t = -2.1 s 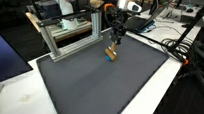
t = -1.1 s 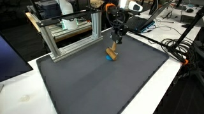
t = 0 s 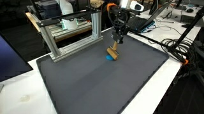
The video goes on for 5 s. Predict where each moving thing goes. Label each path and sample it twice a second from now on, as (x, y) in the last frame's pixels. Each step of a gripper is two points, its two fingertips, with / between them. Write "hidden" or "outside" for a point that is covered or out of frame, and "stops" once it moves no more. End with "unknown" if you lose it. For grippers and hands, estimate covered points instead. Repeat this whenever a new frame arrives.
wooden dough roller: (113, 50) (117, 49) (117, 45) (117, 41) (116, 42) (115, 44) (115, 47) (113, 52) stops
gripper: (120, 40)/(116, 37) (122, 39)/(118, 36) (125, 29)/(123, 27) (119, 25)/(120, 24) (113, 29)/(117, 28) (114, 32)/(119, 30) (114, 36)/(119, 34) (112, 42)/(116, 40) stops

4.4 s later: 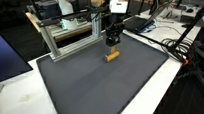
wooden dough roller: (112, 53) (112, 52) (111, 52) (111, 52) (109, 51) (107, 50) (108, 48) (116, 46) (115, 51) stops
gripper: (111, 42)/(116, 40) (111, 42)/(116, 40) (111, 42)/(116, 40) (111, 42)/(115, 40) (110, 42)/(115, 40) (108, 42)/(113, 40) (109, 38)/(113, 36) (115, 35)/(120, 33) (113, 42)/(118, 40) stops

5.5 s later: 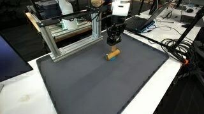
wooden dough roller: (113, 51) (113, 51) (113, 50) (112, 50) (112, 50) (115, 53) (116, 54) (116, 54) (117, 55) (118, 54) (115, 50)
gripper: (112, 42)/(117, 40) (112, 42)/(117, 40) (112, 42)/(117, 40) (111, 41)/(116, 39) (112, 42)/(116, 40) (114, 43)/(119, 41) (115, 44)/(120, 42) (115, 45)/(120, 43) (118, 46)/(123, 44) (116, 43)/(121, 41) (114, 38)/(118, 36)

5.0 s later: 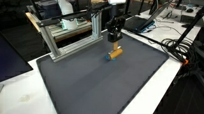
wooden dough roller: (115, 50) (114, 51) (113, 52) (112, 51) (112, 51) (112, 51) (110, 50) (107, 49) (103, 47) (101, 40) (99, 32)
gripper: (114, 38)/(118, 36) (112, 42)/(116, 39) (111, 42)/(116, 40) (112, 42)/(116, 40) (112, 42)/(116, 40) (112, 42)/(116, 40) (111, 42)/(116, 40) (108, 42)/(113, 40) (105, 40)/(109, 38) (100, 32)/(105, 31) (97, 18)/(103, 17)

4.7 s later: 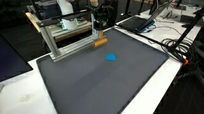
wooden dough roller: (100, 38) (98, 30) (94, 25) (89, 24) (88, 24) (88, 23) stops
gripper: (99, 27)/(104, 25) (96, 15)/(102, 14) (91, 10)/(97, 9) (85, 11)/(91, 11) (84, 11)/(89, 10) (84, 11)/(89, 10) (82, 10)/(88, 9) (80, 9)/(91, 7) (80, 8)/(92, 7) (80, 6)/(91, 5) outside

